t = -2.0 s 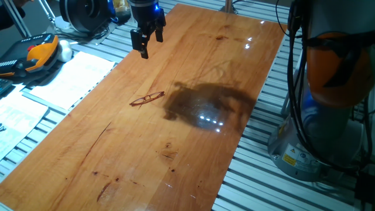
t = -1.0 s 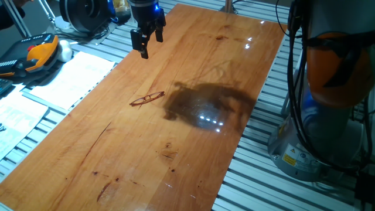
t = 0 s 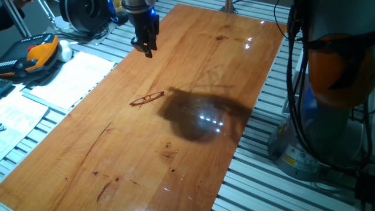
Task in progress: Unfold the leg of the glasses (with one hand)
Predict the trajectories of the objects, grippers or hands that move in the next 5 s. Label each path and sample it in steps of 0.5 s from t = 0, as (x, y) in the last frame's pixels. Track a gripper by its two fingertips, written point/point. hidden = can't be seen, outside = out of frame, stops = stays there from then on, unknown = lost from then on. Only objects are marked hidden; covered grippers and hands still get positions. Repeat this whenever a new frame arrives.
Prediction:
gripper: (149, 55)/(154, 48) (148, 56)/(148, 56) (144, 66)/(144, 66) (141, 71)/(141, 71) (141, 75)/(141, 75) (142, 81)/(142, 81) (143, 82)/(143, 82) stops

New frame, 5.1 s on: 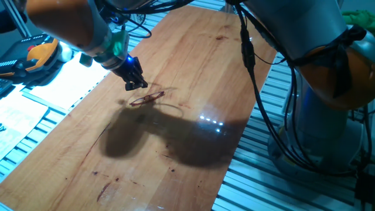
gripper: (144, 85)/(144, 85) (143, 85)/(143, 85) (140, 88)/(140, 88) (140, 90)/(140, 90) (142, 90)/(142, 90) (143, 91)/(143, 91) (143, 94)/(143, 91) stops

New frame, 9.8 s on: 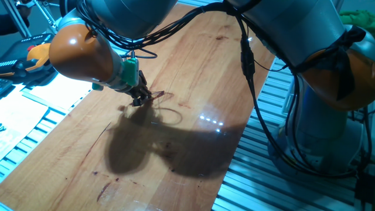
brown-framed glasses: (147, 98) (147, 98) (147, 98) (147, 98) (147, 98) (147, 98) (147, 98) (148, 95) (148, 91) stops
gripper: (147, 95)/(147, 93) (147, 95)/(147, 93) (147, 98)/(147, 91) (147, 97)/(147, 90) (148, 96)/(148, 91) (148, 95)/(148, 92) (148, 94)/(148, 93) (148, 91)/(148, 91) (148, 89)/(149, 88) stops

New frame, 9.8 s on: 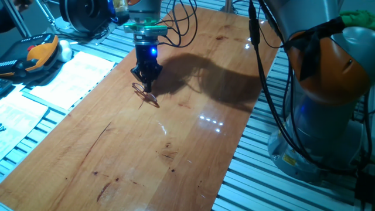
brown-framed glasses: (145, 93) (143, 94) (142, 96) (141, 97) (140, 98) (139, 98) stops
gripper: (147, 91)/(148, 91) (145, 92)/(145, 92) (143, 93)/(143, 93) (141, 94)/(142, 94) (141, 95)/(141, 95) (140, 95)/(141, 96) (140, 95)/(141, 95) (138, 95)/(143, 95) (134, 93)/(148, 93) (135, 93)/(147, 93) (139, 93)/(143, 94)

